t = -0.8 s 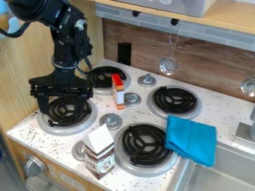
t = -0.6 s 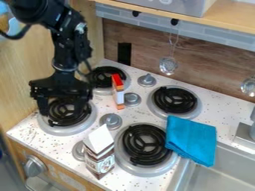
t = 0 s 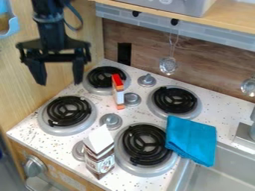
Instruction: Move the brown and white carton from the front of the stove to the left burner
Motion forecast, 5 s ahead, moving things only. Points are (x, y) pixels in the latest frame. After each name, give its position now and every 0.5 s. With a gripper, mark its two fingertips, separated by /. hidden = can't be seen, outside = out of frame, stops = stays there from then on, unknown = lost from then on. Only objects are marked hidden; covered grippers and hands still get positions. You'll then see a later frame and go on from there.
brown and white carton: (99, 154) (99, 154) (99, 154) (99, 154) (99, 154) (99, 154) (101, 155) (102, 155) (101, 154) (100, 145) (76, 132)
black robot gripper: (42, 85)/(78, 84) (68, 94)/(94, 101) (112, 118)/(128, 140) (110, 115)/(125, 139) (104, 112)/(119, 135) (100, 120)/(114, 140) (102, 133)/(113, 147) (102, 133)/(110, 143) (101, 129)/(105, 134) (100, 119)/(102, 122) (74, 106)/(76, 109)

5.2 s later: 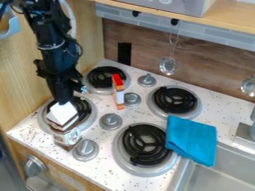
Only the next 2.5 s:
brown and white carton: (65, 127) (65, 127) (64, 127) (54, 125) (43, 124) (33, 122)
black robot gripper: (61, 101)/(64, 104) (61, 103)/(63, 106) (59, 102)/(61, 104) (54, 103)/(59, 110) (48, 103)/(58, 115) (43, 104)/(56, 120)

